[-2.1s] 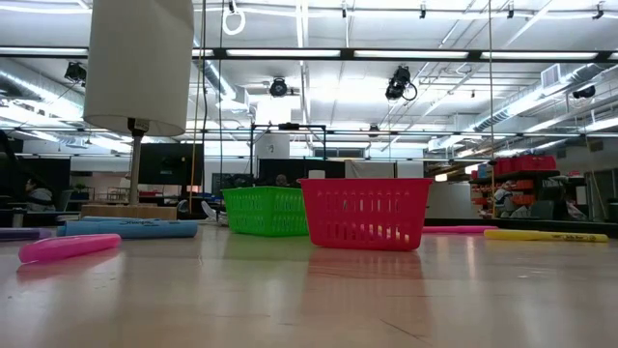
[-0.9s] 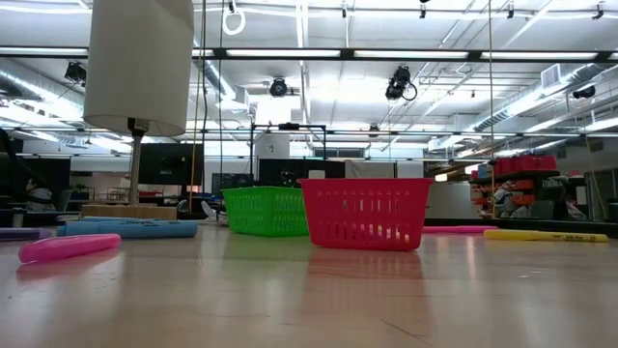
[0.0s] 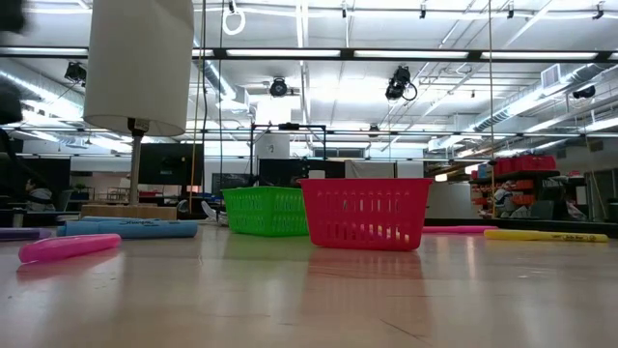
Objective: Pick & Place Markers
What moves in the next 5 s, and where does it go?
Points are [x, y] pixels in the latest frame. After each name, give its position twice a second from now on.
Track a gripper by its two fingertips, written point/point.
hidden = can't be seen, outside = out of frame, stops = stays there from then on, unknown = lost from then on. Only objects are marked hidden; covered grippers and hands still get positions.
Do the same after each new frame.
teal marker: hidden [21, 184] [230, 66] [295, 62] [320, 67] [320, 79] [317, 98] [299, 131] [287, 150] [284, 158] hidden
robot's left gripper: outside [35, 191]/[28, 191] [263, 67]/[266, 63] [327, 47]/[332, 45] [336, 48]/[340, 48] [328, 65]/[331, 66] [346, 83]/[348, 85] [305, 128]/[307, 130] [294, 154]/[296, 156] [285, 157]/[287, 159] [288, 168]/[290, 170]

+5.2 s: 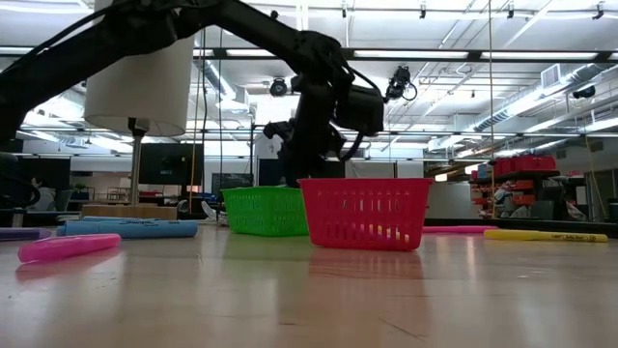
robot's left gripper: [291, 186]/[292, 188] [289, 197]/[293, 201] [294, 192]/[303, 199] [304, 145]/[313, 150] [305, 125]/[316, 125] [291, 113]/[318, 110] [275, 87]/[318, 80] outside outside outside [163, 1]/outside

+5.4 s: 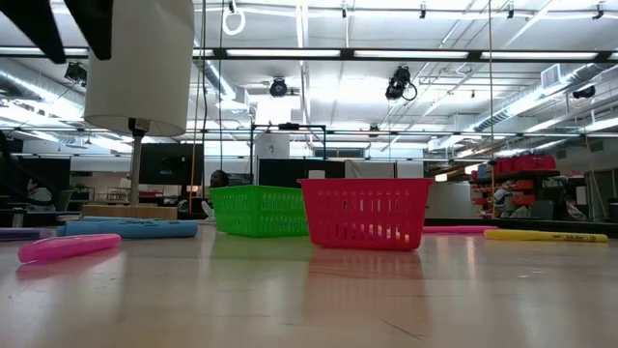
pink marker: [71, 247] [71, 247] [71, 247] [71, 247] [71, 247] [74, 248] [89, 248] [137, 217] [234, 137] [296, 90] [303, 99]
robot's left gripper: [63, 64]/[106, 61] [72, 83]/[129, 86] [86, 127]/[148, 132] [71, 177]/[138, 188] [74, 225]/[145, 235] [74, 257]/[146, 262] [123, 263]/[133, 264] [155, 229]/[162, 228] [273, 121]/[277, 119] [314, 85]/[318, 84] [330, 87]/[333, 86]

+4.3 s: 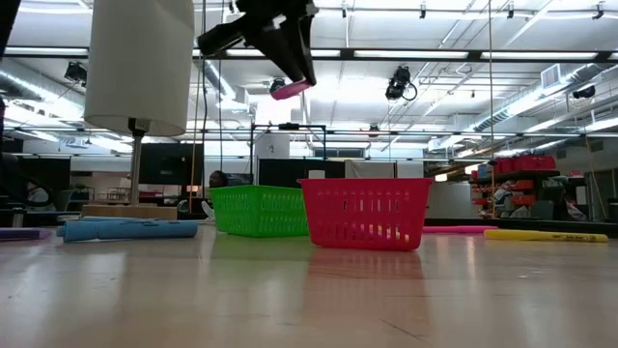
pink marker: [292, 89] [303, 92] [303, 109] [304, 128] [304, 147] [297, 154] [294, 158] hidden hidden hidden hidden
robot's left gripper: [307, 88]/[311, 86] [322, 85]/[325, 83] [326, 94]/[329, 93] [320, 121]/[323, 121] [321, 138]/[324, 139] [309, 147]/[311, 148] [311, 145]/[312, 146] [299, 170]/[300, 171] [291, 183]/[300, 188] [286, 180]/[305, 193] [293, 164]/[313, 175]

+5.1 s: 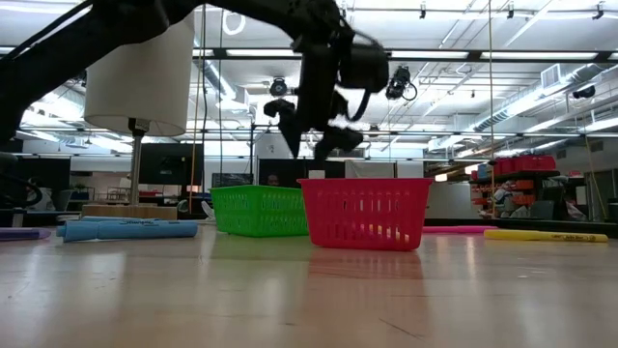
robot's left gripper: [297, 157]/[317, 167] [319, 131]/[344, 136] [280, 140]/[300, 152] [225, 121]/[240, 135] [114, 116]/[126, 126] outside/[3, 128] outside outside/[7, 195] [15, 223]/[36, 221] [7, 243]/[25, 247] [4, 247]/[6, 247]

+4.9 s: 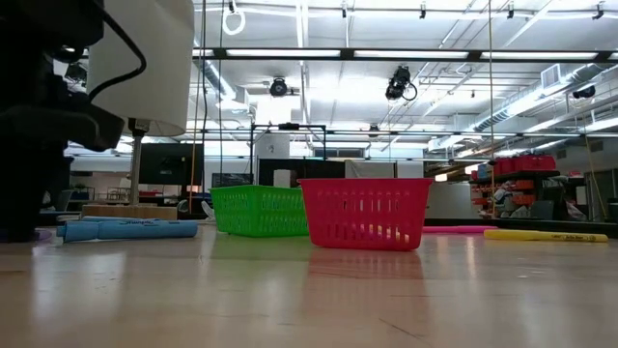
purple marker: [15, 234] [17, 204] [26, 155] [97, 56] [244, 104] [314, 142] [315, 156] [305, 167] [295, 178] hidden hidden
robot's left gripper: [4, 247]/[8, 248] [2, 246]/[5, 246] [47, 167]/[50, 167] [139, 61]/[142, 58] [271, 112]/[274, 112] [339, 145]/[342, 145] [316, 134]/[318, 135] [306, 165]/[308, 167] [294, 176]/[296, 177] [287, 181]/[297, 190] [298, 169]/[314, 181]

